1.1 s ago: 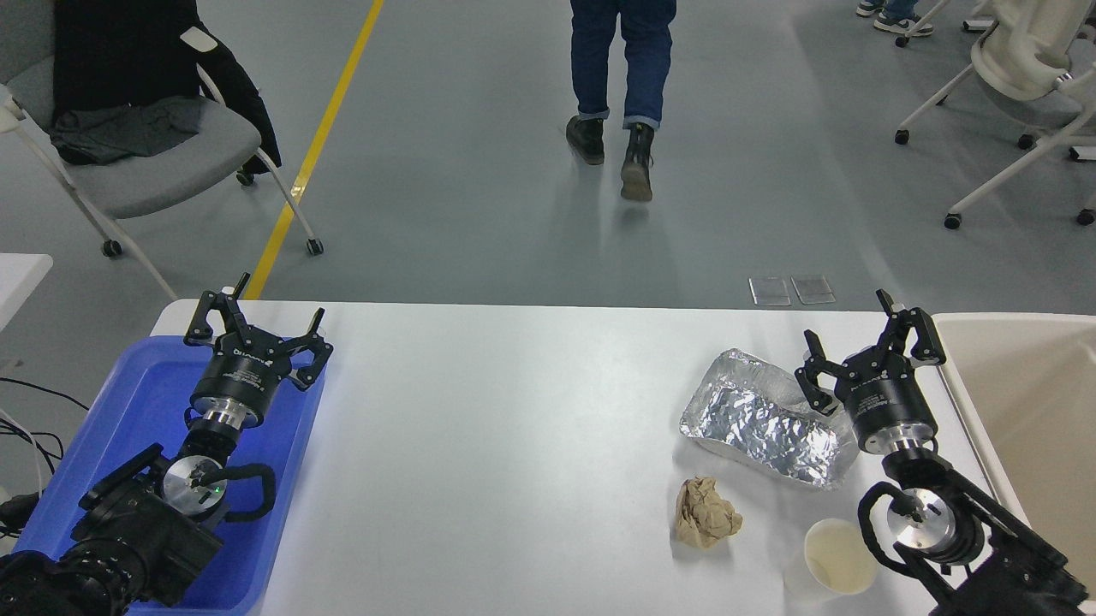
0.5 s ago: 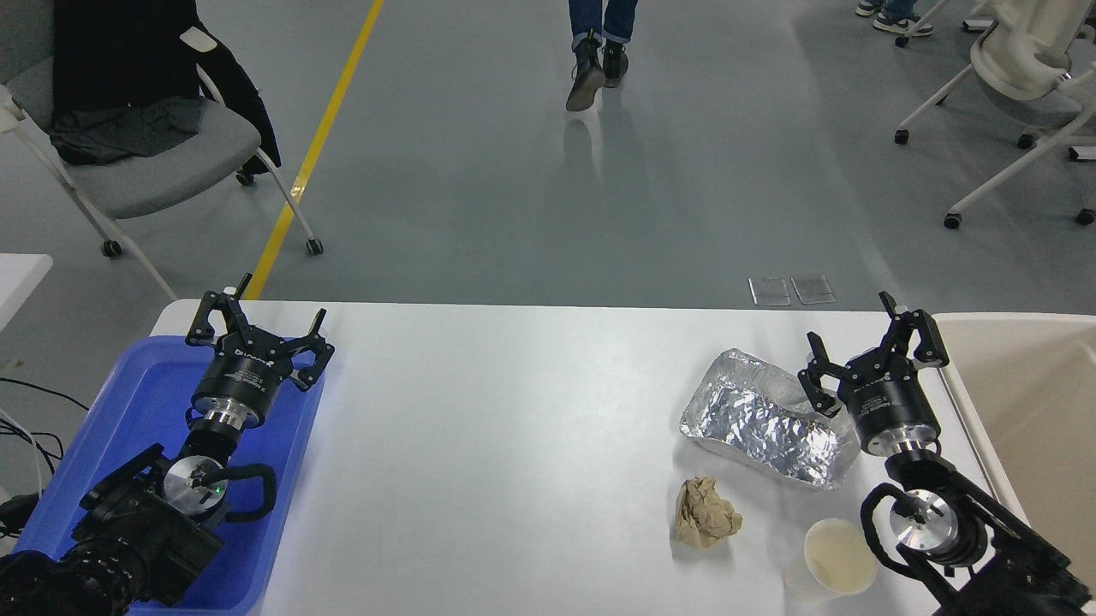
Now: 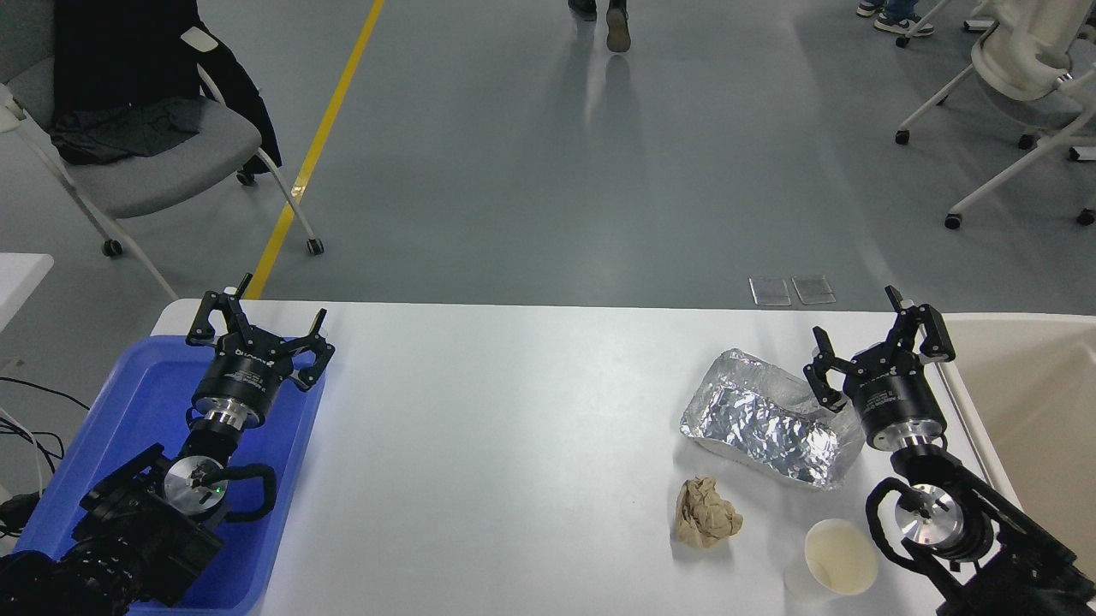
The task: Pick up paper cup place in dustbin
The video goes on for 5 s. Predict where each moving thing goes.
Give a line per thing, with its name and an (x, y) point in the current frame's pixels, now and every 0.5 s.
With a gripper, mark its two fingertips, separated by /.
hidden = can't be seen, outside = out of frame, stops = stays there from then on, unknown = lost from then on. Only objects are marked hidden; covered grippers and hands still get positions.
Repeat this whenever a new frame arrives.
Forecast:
robot's right gripper: (885, 289)/(820, 327) (910, 288)/(851, 333) (868, 318)/(878, 376) (844, 352)/(910, 385) (881, 309)/(971, 309) (888, 285)/(984, 267) (921, 346)/(1019, 337) (885, 478)/(966, 490) (842, 521)/(912, 537) (831, 538)/(894, 551) (857, 564)/(857, 564)

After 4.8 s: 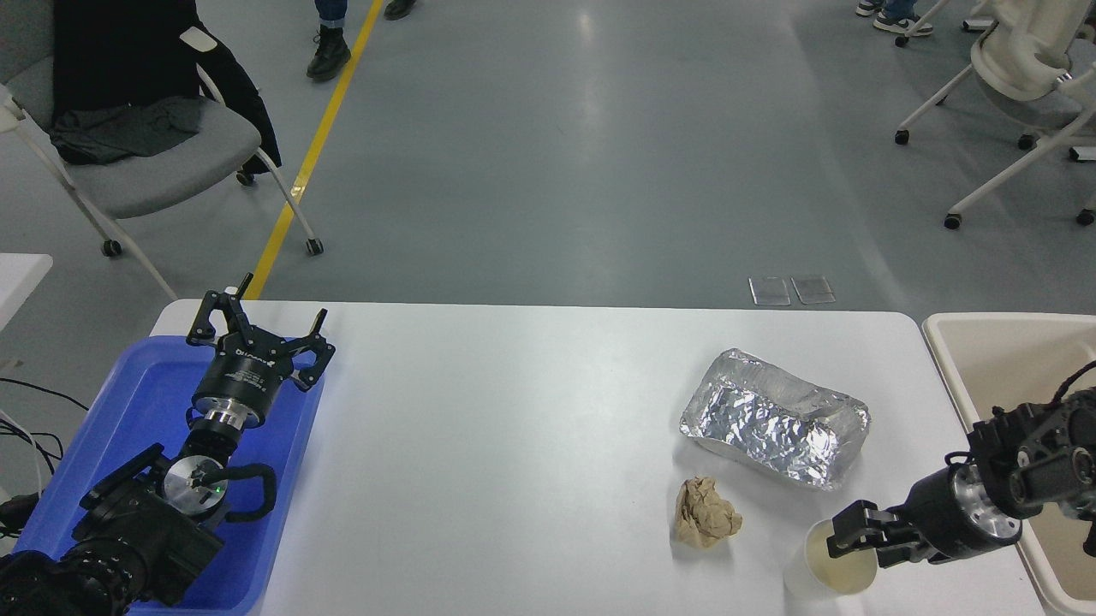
white paper cup: (832, 561) (827, 561) (840, 528) (859, 420) (879, 311) (978, 282) (1072, 332) hidden hidden hidden hidden
robot's right gripper: (854, 557)/(859, 558) (858, 571)/(858, 571) (867, 553)/(867, 553) (898, 431)/(898, 431) (922, 299)/(922, 299) (1036, 290)/(1036, 290) outside outside outside outside outside

